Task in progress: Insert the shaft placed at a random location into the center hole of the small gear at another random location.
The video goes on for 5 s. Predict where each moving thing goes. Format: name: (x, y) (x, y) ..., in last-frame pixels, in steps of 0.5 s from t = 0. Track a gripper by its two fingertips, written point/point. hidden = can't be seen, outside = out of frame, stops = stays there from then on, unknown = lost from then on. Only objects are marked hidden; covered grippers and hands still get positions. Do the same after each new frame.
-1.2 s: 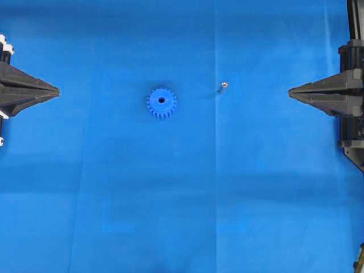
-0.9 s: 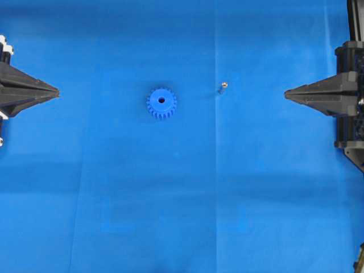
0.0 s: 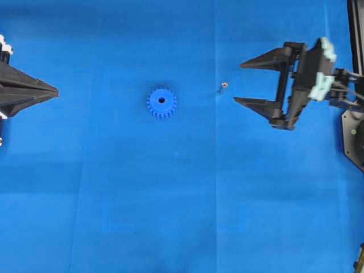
small metal shaft: (223, 88) (223, 88) (223, 88) (224, 86) (225, 84) (221, 81) (198, 85) (174, 88) (160, 92) (161, 96) (160, 98)
robot's right gripper: (236, 96)/(244, 64) (219, 95)/(231, 68) (220, 90)/(228, 72) (224, 82)/(225, 79) (225, 78)/(226, 75) (225, 76)/(227, 73) (198, 78)/(199, 75) (160, 84)/(161, 81) (156, 86)/(157, 82) (158, 92)/(159, 88) (157, 94)/(158, 91)

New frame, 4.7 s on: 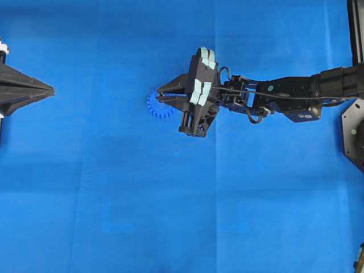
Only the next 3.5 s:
robot's right gripper: (158, 92)/(159, 89) (156, 95)/(157, 92) (156, 96)/(157, 94) (157, 100)/(159, 94) (150, 109)/(159, 81) (150, 102)/(159, 71) (156, 102)/(165, 71) (191, 103)/(199, 72)

